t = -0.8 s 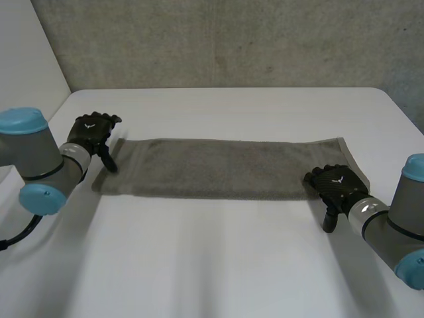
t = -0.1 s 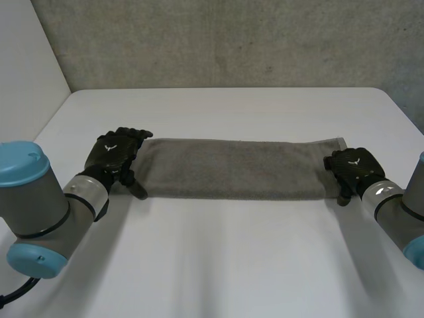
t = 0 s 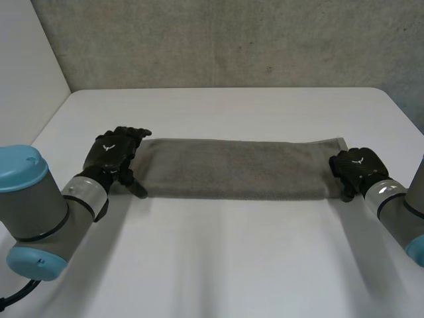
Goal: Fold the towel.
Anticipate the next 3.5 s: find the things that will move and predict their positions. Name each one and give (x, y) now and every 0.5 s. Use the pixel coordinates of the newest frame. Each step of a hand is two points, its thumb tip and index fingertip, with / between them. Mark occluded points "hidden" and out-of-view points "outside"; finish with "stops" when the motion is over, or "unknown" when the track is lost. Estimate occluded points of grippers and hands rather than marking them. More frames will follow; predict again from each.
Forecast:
gray towel: (230, 169) (232, 170) (256, 175) (246, 178) (233, 180) (236, 184) (246, 196) (236, 199)
left robot hand: (144, 195)/(150, 133) (144, 191)/(148, 129) (145, 191)/(149, 126) (145, 192)/(151, 127) (151, 196)/(157, 131) (156, 195)/(163, 129) (164, 161)/(169, 85) (188, 168)/(194, 94)
right robot hand: (346, 199)/(333, 171) (351, 197)/(341, 178) (336, 147)/(323, 125) (268, 158)/(248, 128) (276, 196)/(257, 169) (313, 212)/(300, 190) (280, 185)/(267, 163) (261, 195)/(241, 143)

